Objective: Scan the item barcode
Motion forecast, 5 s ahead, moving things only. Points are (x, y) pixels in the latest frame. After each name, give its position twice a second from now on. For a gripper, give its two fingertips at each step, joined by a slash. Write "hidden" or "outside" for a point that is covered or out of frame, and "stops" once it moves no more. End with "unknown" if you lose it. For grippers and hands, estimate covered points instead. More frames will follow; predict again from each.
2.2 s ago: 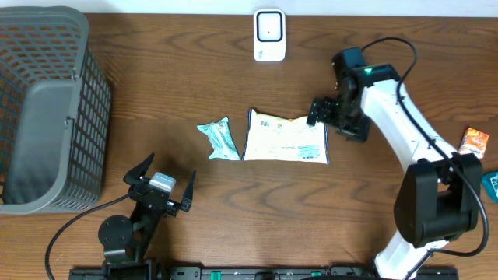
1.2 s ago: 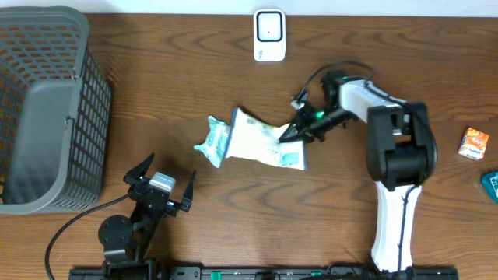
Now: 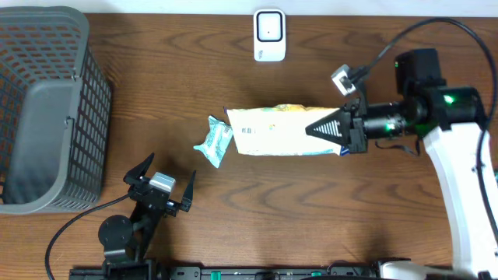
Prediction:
white and yellow snack bag: (286, 131) (311, 105) (328, 80) (312, 57) (296, 34) (296, 28) (294, 39) (291, 44) (282, 51) (293, 57) (352, 69)
robot's right gripper: (308, 130)/(308, 130) (313, 132)/(313, 132) (342, 63)/(342, 63) (322, 16)/(322, 16) (297, 29)/(297, 29) (299, 21)/(299, 21) (289, 37)/(289, 37) (288, 39)/(288, 39) (274, 64)/(274, 64) (264, 73)/(264, 73) (358, 63)/(358, 63)

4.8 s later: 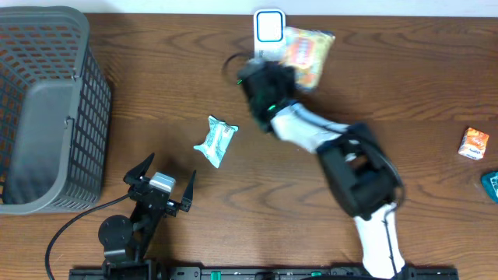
white and yellow snack bag: (304, 59) (424, 84) (462, 108) stops
small light teal packet: (216, 141) (216, 141) (216, 141) (216, 141) (216, 141) hidden hidden (254, 145) stops
robot's right gripper: (300, 67)/(300, 67) (426, 82)/(426, 82) (391, 71)/(431, 73) (229, 101)/(255, 98) (186, 136)/(222, 133) (211, 151)/(220, 152) (248, 156)/(267, 153) (283, 138)/(285, 138) (270, 130)/(270, 130) (258, 115)/(258, 115) (245, 146)/(245, 146)

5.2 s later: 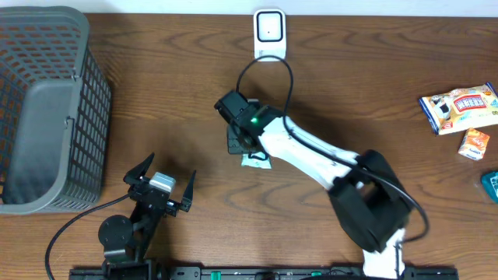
small light teal packet: (255, 145) (255, 145) (255, 145) (256, 145) (256, 145) (256, 145) (261, 148) (268, 151) stops
robot's right gripper: (244, 143)/(244, 143) (237, 154)/(239, 154) (274, 175)/(274, 175) (276, 154)/(312, 163) (266, 148)/(294, 170) (260, 148)/(280, 168) (274, 162)/(274, 162) (284, 137)/(284, 137) (291, 158)/(299, 170) (287, 149)/(297, 176) (287, 135)/(298, 168)

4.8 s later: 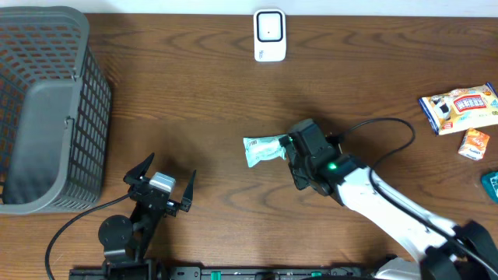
small light teal packet: (266, 150) (265, 150) (264, 150) (270, 146) (282, 138) (296, 136) (300, 112) (295, 62) (281, 35) (272, 19) (328, 24)
robot's right gripper: (285, 138)/(296, 168) (281, 134)/(292, 167) (276, 139)/(282, 158) (273, 146)/(273, 146) (286, 124)/(286, 125) (309, 130)/(309, 130) (315, 107)/(315, 107) (297, 37)/(297, 37) outside (264, 15)/(264, 15) (300, 9)/(300, 9)

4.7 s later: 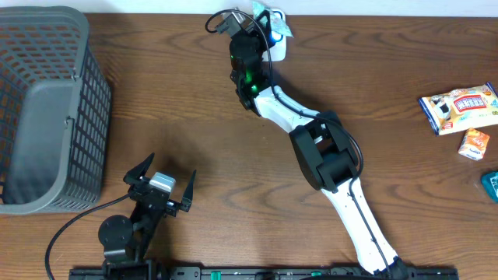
small light teal packet: (272, 21) (378, 27) (442, 79) (452, 103) (450, 105) stops
robot's right gripper: (267, 13)/(268, 13) (380, 8)/(380, 8) (450, 74)/(459, 73) (454, 26)/(474, 45) outside/(491, 19) (379, 37)/(451, 17) (318, 111)/(372, 94) (301, 108)/(356, 97) (324, 78)/(371, 74) (383, 146)/(428, 147) (383, 151)/(419, 161)

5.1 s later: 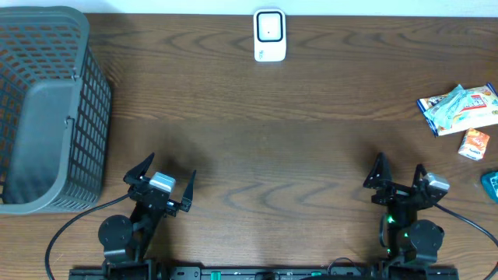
robot's left gripper: (155, 155)/(193, 171) (155, 155)/(193, 171) (155, 155)/(193, 171) (155, 155)/(193, 171) (131, 157)/(172, 158) (125, 161)/(166, 157) stops

